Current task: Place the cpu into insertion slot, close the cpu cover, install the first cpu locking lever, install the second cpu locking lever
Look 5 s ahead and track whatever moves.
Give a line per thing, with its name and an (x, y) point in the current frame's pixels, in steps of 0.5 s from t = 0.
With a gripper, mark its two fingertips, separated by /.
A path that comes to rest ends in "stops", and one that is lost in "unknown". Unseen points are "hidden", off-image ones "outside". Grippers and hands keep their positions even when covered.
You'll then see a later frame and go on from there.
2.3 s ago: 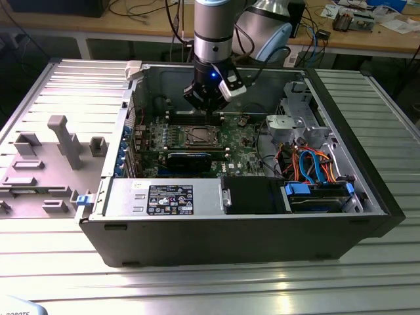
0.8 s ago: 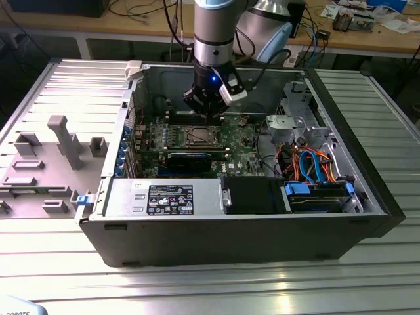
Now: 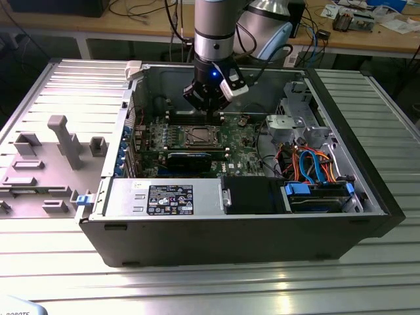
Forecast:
gripper: (209, 121)/(209, 121) (209, 123)/(209, 123) (209, 126)/(209, 126) (210, 127)/(209, 127) (210, 128)/(209, 128) (210, 128)/(209, 128) (209, 128)/(209, 128) (208, 130)/(208, 130) (208, 133)/(207, 133) (207, 136)/(207, 136) (205, 138)/(205, 138)

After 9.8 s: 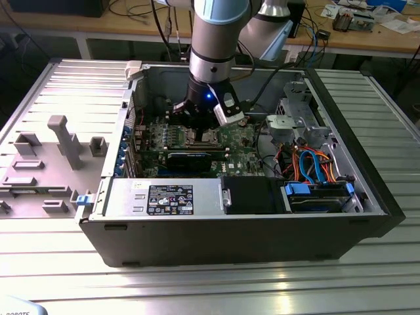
gripper: (199, 139)/(198, 139) (197, 140)/(197, 140) (196, 141)/(196, 141) (190, 143)/(190, 143) stops

